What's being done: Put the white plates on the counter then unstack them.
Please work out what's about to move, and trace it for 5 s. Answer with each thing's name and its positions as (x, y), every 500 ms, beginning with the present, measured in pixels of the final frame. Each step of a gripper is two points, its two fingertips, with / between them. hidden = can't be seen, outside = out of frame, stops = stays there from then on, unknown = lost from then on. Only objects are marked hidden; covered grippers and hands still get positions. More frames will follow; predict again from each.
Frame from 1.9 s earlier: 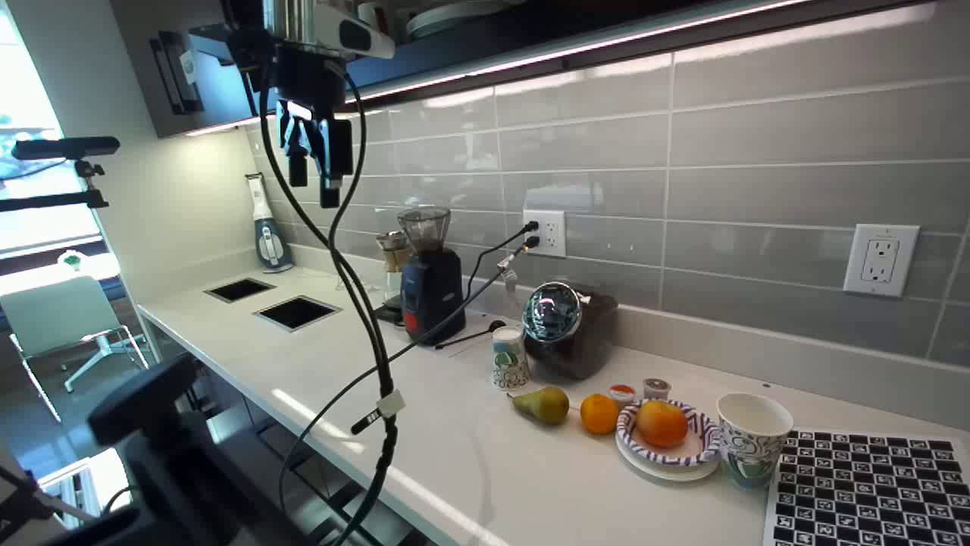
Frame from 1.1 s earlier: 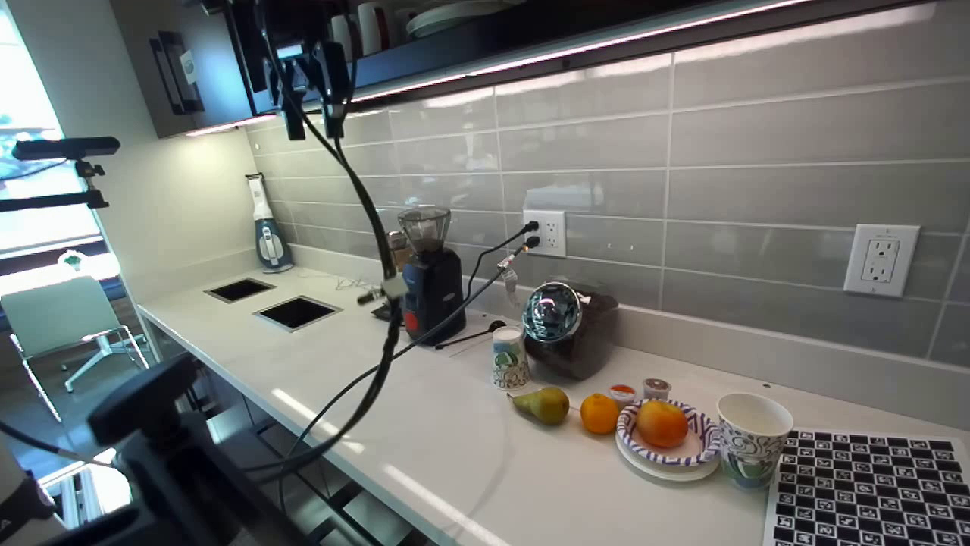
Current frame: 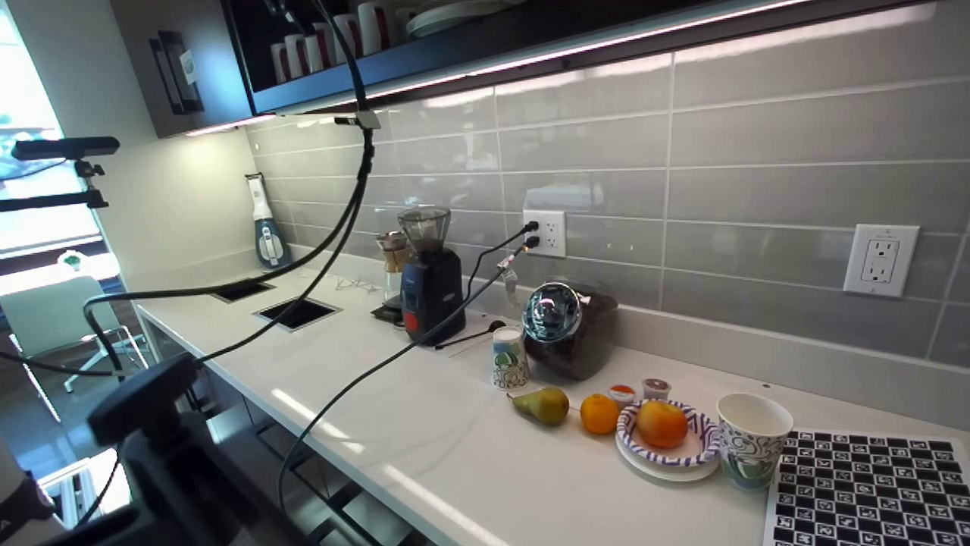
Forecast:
gripper: outside/(314, 30) outside outside outside outside/(364, 11) outside/(377, 22) outside/(387, 30) (421, 3)/(389, 44) outside/(387, 38) outside/(398, 32) (438, 0)/(408, 42)

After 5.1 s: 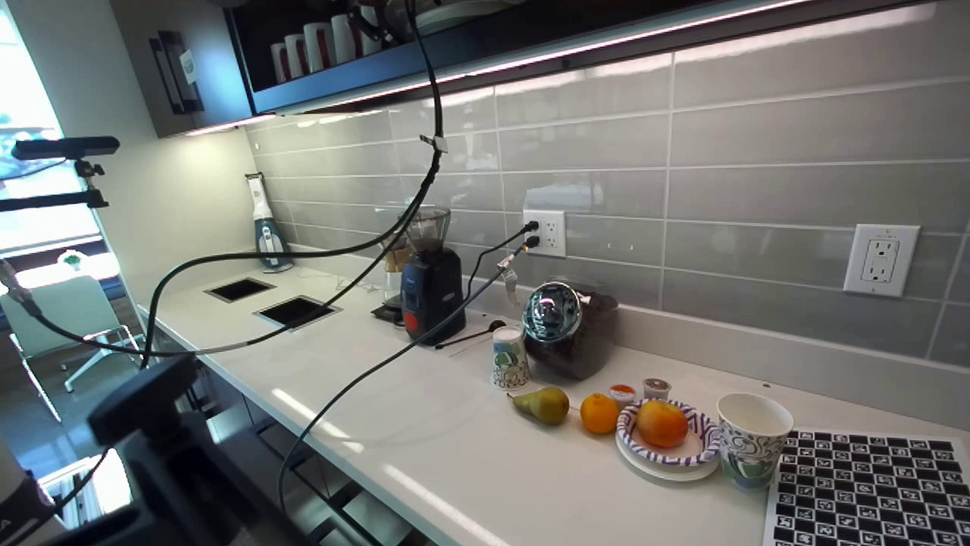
white paper plate: (459, 15) (463, 9) (471, 2) (459, 2) (440, 6) (430, 43) (443, 135) (444, 141) (445, 259) (445, 360) (464, 391)
white paper plate: (459, 20) (463, 13) (471, 3) (459, 3) (440, 8) (430, 44) (443, 136) (444, 142) (445, 261) (445, 361) (464, 393)
gripper: (438, 2)/(409, 42) (436, 18)/(423, 35) outside outside outside (387, 31)/(387, 33) (406, 111)/(405, 112) (407, 116)/(407, 117) (423, 231)/(422, 232) (424, 325)/(423, 325) (441, 355)/(440, 355)

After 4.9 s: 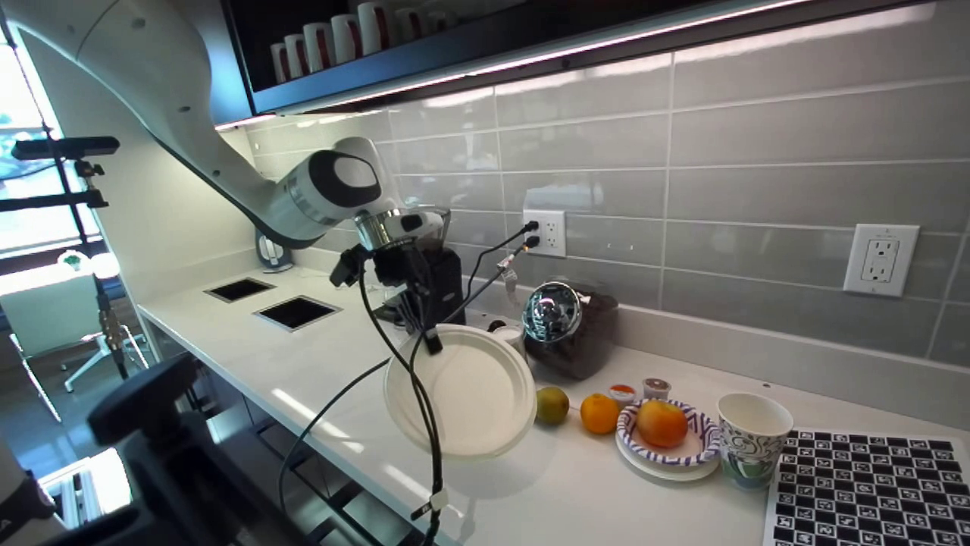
white paper plate: (459, 390) (473, 382) (474, 334) (463, 378) (460, 410) (471, 418) (478, 431) (488, 460) stops
white paper plate: (459, 391) (473, 383) (474, 335) (463, 380) (460, 411) (471, 420) (478, 433) (488, 464) stops
gripper: (437, 349)/(436, 350) (452, 340)/(451, 340) (445, 302)/(444, 303) (438, 348)/(437, 348) (442, 369)/(440, 369) (453, 374)/(452, 374) (459, 378)/(456, 378) (471, 367)/(455, 366) (455, 330)/(431, 331) (440, 285)/(408, 293) (476, 292)/(427, 303)

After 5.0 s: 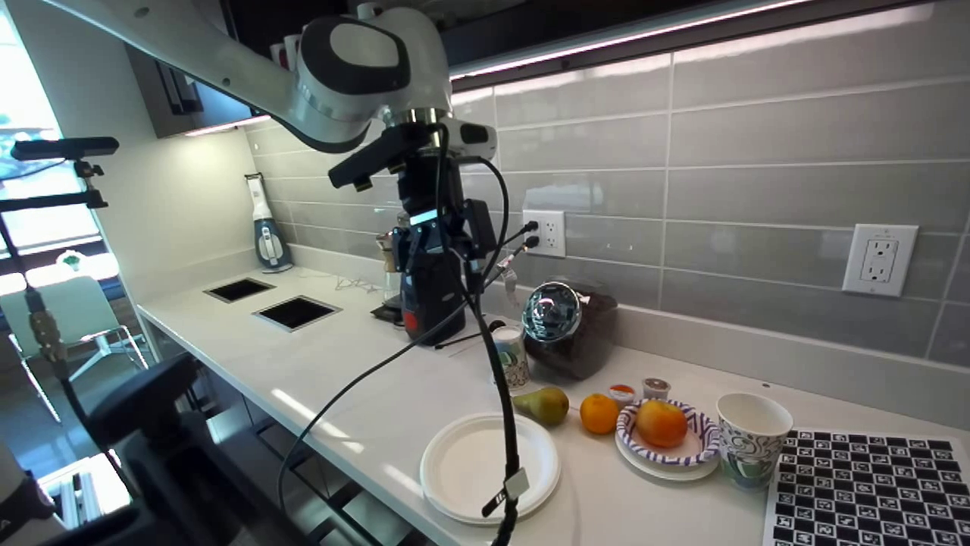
gripper: (476, 292)/(427, 303) (472, 294)/(424, 303) (476, 369)/(432, 349) (506, 436)/(458, 403) (506, 434)/(459, 400) (514, 467)/(471, 425) (519, 501)/(478, 453) (524, 516)/(483, 465) (518, 519)/(483, 464) stops

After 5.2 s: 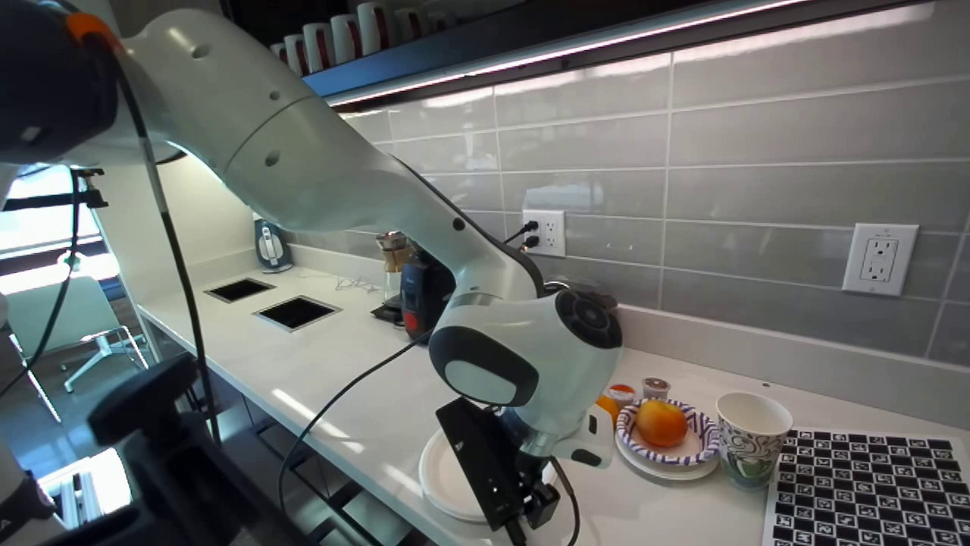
white paper plate: (490, 466) (486, 462) (485, 457) (481, 445) (474, 432) stops
white paper plate: (490, 470) (486, 466) (485, 461) (481, 454) (473, 446) (469, 442) stops
gripper: (516, 519)/(485, 463) (516, 515)/(486, 459) (517, 506)/(487, 451) (516, 486)/(487, 432) (502, 464)/(479, 409) (501, 452)/(485, 397) (496, 445)/(485, 392) (527, 460)/(510, 405) (520, 473)/(500, 420) (516, 472)/(494, 420) (519, 475)/(493, 425)

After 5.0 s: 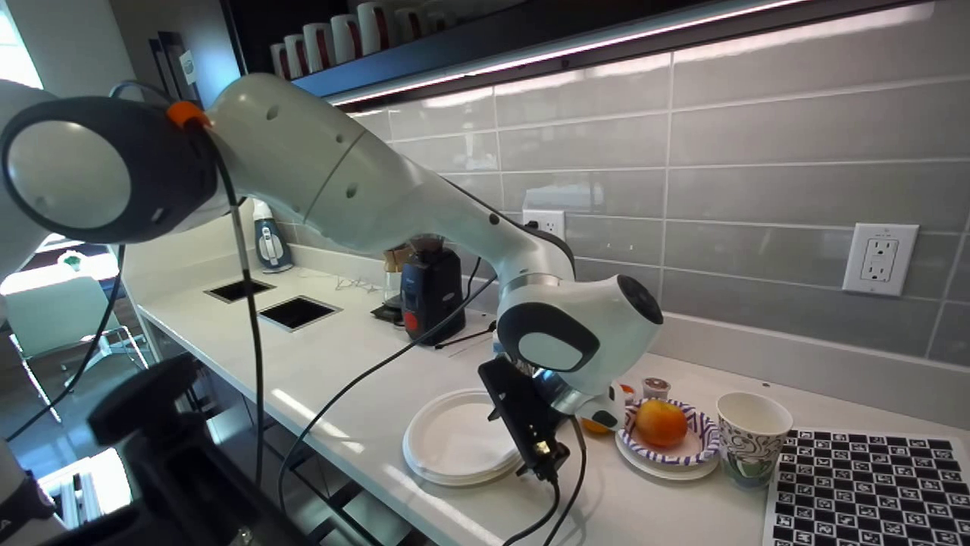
white paper plate: (467, 432) (467, 432) (467, 432) (467, 432) (461, 429) (459, 429) (459, 429) (455, 415) (443, 387) (417, 348) (396, 310)
gripper: (519, 475)/(493, 425) (522, 474)/(493, 427) (522, 468)/(491, 424) (521, 462)/(488, 420) (512, 456)/(492, 431) (503, 451)/(500, 447) (501, 448)/(501, 447) (496, 423)/(495, 422) (487, 389)/(486, 388) (468, 348)/(467, 347) (437, 279)/(436, 278)

